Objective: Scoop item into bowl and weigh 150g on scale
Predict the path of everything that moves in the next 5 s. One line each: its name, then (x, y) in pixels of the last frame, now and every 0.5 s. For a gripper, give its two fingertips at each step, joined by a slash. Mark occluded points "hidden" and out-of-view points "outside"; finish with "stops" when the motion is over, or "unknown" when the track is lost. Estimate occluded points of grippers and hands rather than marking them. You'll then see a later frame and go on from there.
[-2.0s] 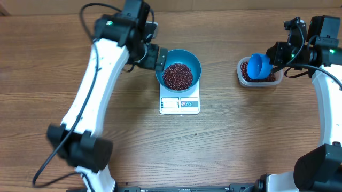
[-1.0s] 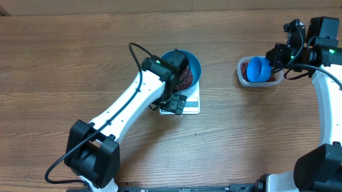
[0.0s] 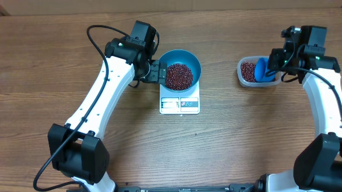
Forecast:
blue measuring scoop: (266, 70) (267, 71) (262, 74) (261, 73) (259, 71) (262, 71) (266, 71) (266, 69) (271, 69) stops
robot's left gripper: (136, 76)/(162, 77) (137, 73)/(163, 74) (137, 73)/(163, 74) (137, 73)/(163, 74) (137, 73)/(163, 74) (137, 73)/(163, 74) (137, 73)/(163, 74) (137, 73)/(163, 74) (137, 72)/(163, 73) (138, 92)/(164, 94) (152, 92)/(178, 97)
robot's right gripper: (271, 59)/(271, 59) (266, 54)/(266, 54) (256, 61)/(256, 61) (246, 62)/(246, 62) (252, 58)/(252, 58) (268, 63)/(268, 63) (280, 66)/(280, 66) (282, 64)/(282, 64) (290, 64)/(290, 64) stops

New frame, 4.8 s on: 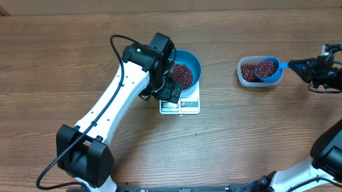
blue measuring scoop: (270, 69) (269, 69) (269, 69) (269, 69) (269, 69) (270, 69) (272, 63) (247, 57) (209, 53) (189, 51) (186, 49)
robot's left gripper: (150, 94)/(176, 99) (154, 92)/(180, 97) (154, 105)/(179, 110) (152, 103)/(180, 108) (154, 98)/(181, 102) stops
robot's right gripper: (289, 64)/(289, 64) (289, 66)/(289, 66) (289, 66)/(289, 66) (289, 66)/(289, 66) (289, 66)/(289, 66) (289, 67)/(289, 67) (292, 61)/(292, 61) (279, 52)/(279, 52) (222, 46)/(222, 46) (197, 44)/(197, 44) (198, 44)/(198, 43)

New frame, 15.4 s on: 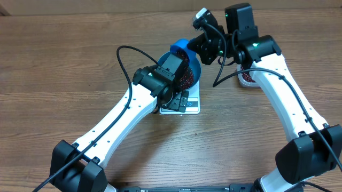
blue measuring scoop: (185, 50) (183, 50) (184, 42) (191, 41) (200, 38) (209, 36) (258, 55) (276, 67) (273, 66) (234, 59) (182, 55)
robot's right gripper: (189, 46)/(189, 46) (188, 45)/(188, 45) (191, 37)/(191, 37) (191, 39)/(191, 39) (196, 37)/(196, 37) (227, 27)/(227, 27) (283, 46)/(283, 46) (279, 54)/(279, 54) (277, 54)/(277, 54) (226, 39)/(226, 39) (186, 51)/(186, 51)

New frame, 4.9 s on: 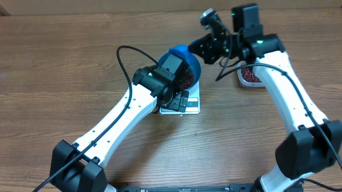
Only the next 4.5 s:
blue measuring scoop: (182, 54) (182, 58) (181, 61) (181, 64) (181, 69) (180, 68) (180, 60) (180, 57) (181, 56) (182, 50)
robot's right gripper: (190, 49)/(190, 49) (184, 53)/(184, 53) (182, 56)/(182, 56) (182, 55)/(182, 55) (184, 61)/(184, 61) (183, 57)/(183, 57) (190, 46)/(190, 46) (189, 47)/(189, 47) (188, 47)/(188, 47) (191, 43)/(191, 43)

